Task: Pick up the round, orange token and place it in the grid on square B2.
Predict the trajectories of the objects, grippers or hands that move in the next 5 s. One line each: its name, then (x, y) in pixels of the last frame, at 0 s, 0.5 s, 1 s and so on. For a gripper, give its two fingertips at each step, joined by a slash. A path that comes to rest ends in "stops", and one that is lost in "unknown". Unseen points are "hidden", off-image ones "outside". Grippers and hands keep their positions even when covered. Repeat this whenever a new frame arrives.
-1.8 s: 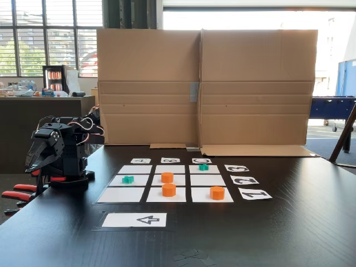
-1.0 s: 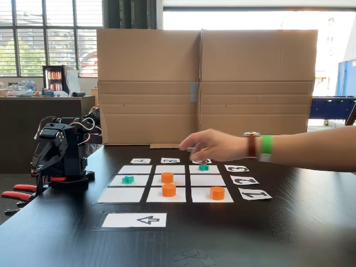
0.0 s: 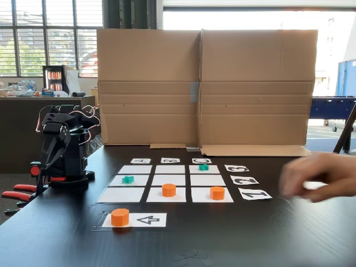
round orange token: (120, 217) (120, 217) (120, 217) (120, 217) (120, 217) (120, 217) (119, 215) (126, 195) (138, 161) (154, 144) (163, 147)
black robot gripper: (42, 175)/(42, 172) (45, 154)/(46, 154) (55, 141)/(59, 143) (92, 162)/(100, 160) (104, 194)/(126, 192) (111, 214)/(138, 213) (113, 215)/(130, 219) (121, 197)/(135, 200) (132, 167)/(148, 163) (148, 151)/(164, 145) (156, 152)/(171, 147)

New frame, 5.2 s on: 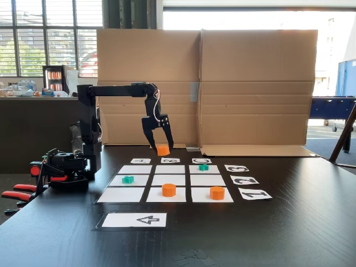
round orange token: (163, 150) (167, 163) (170, 173) (171, 175) stops
black robot gripper: (157, 155)/(171, 150) (160, 167)/(174, 164) (163, 177)/(177, 176) (164, 178)/(182, 176) (161, 178)/(195, 167) (159, 167)/(191, 144) (118, 152)/(134, 140) (65, 150)/(66, 148) (28, 164)/(27, 160) (26, 168)/(25, 165) (23, 173)/(23, 169)

